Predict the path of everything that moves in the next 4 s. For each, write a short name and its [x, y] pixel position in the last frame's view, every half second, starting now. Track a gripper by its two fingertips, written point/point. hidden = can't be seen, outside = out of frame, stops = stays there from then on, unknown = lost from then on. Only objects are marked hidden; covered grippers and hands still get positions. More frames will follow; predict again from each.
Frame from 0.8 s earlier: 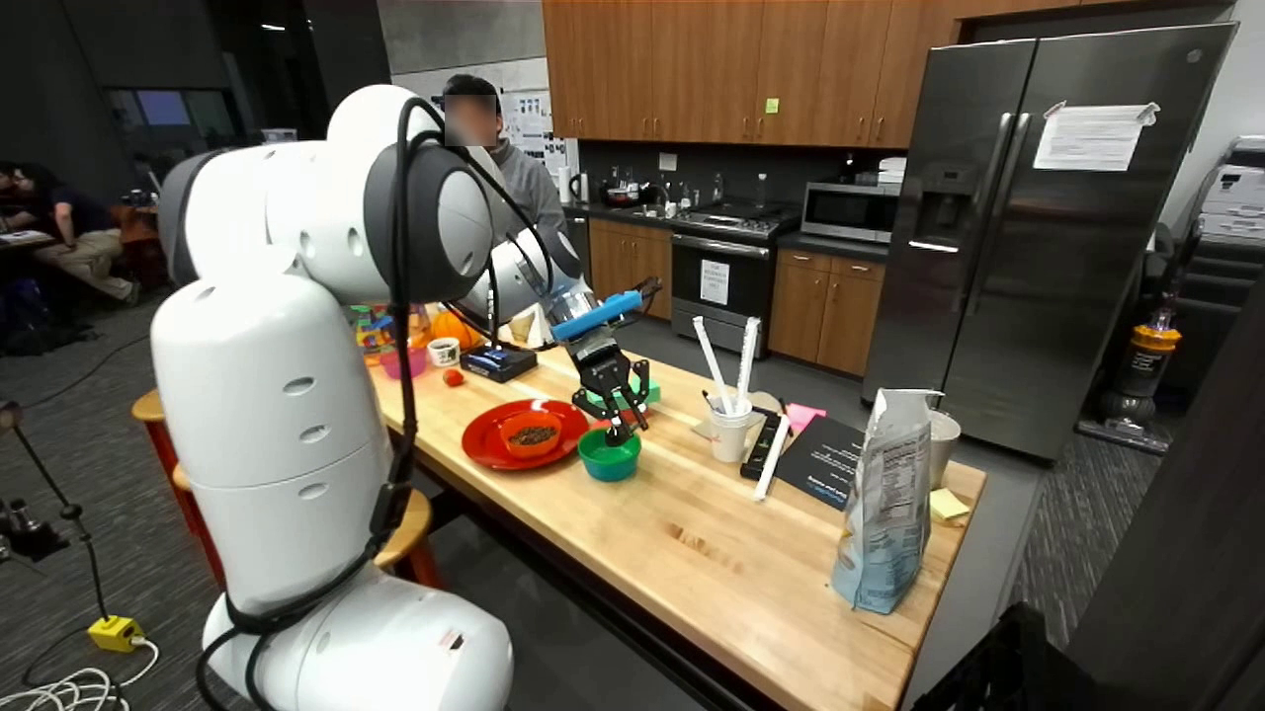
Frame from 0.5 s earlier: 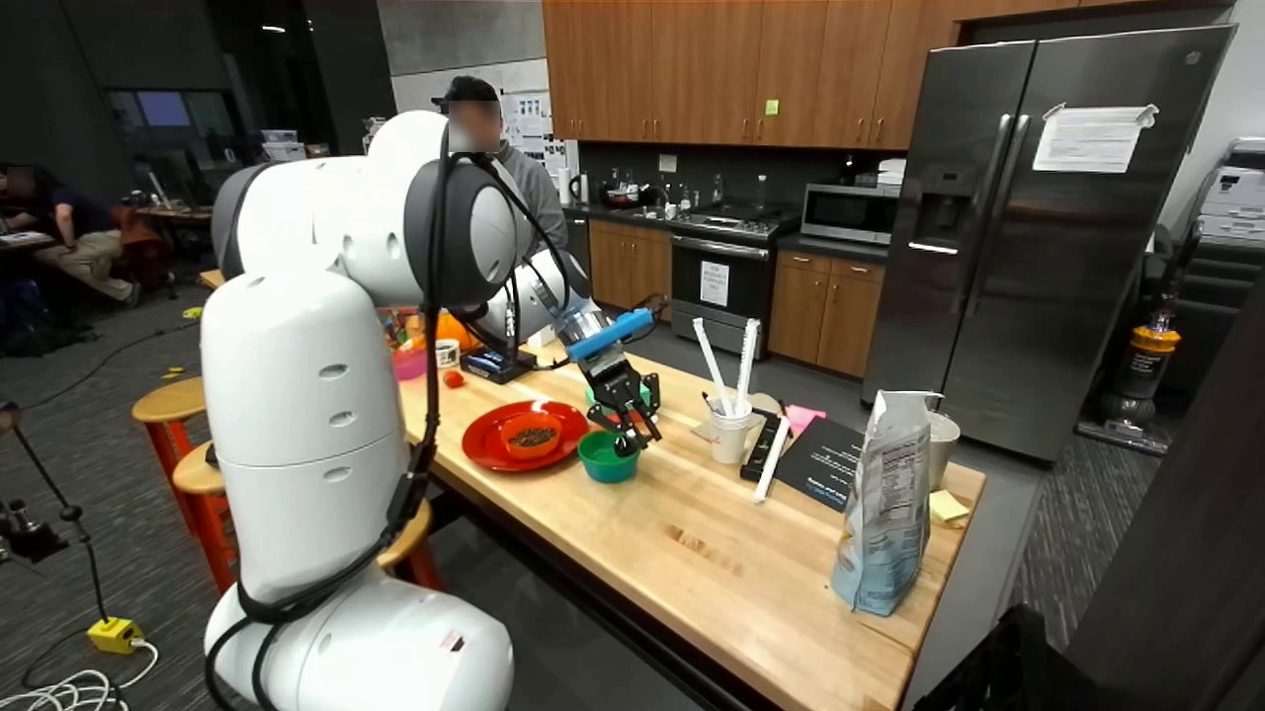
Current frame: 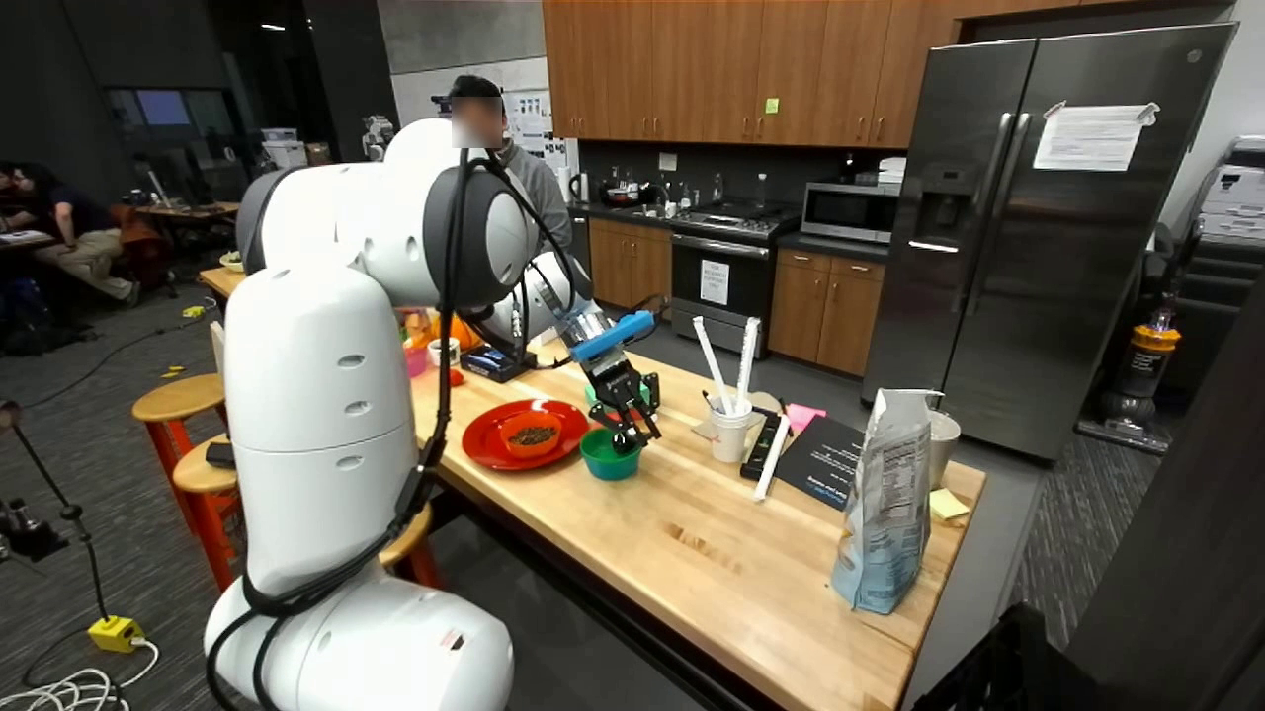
gripper: [659, 438]/[649, 445] [650, 434]/[630, 445] [649, 422]/[607, 443] [621, 412]/[576, 430] [579, 375]/[533, 391] [547, 374]/[499, 388] [538, 391]/[489, 403] stops

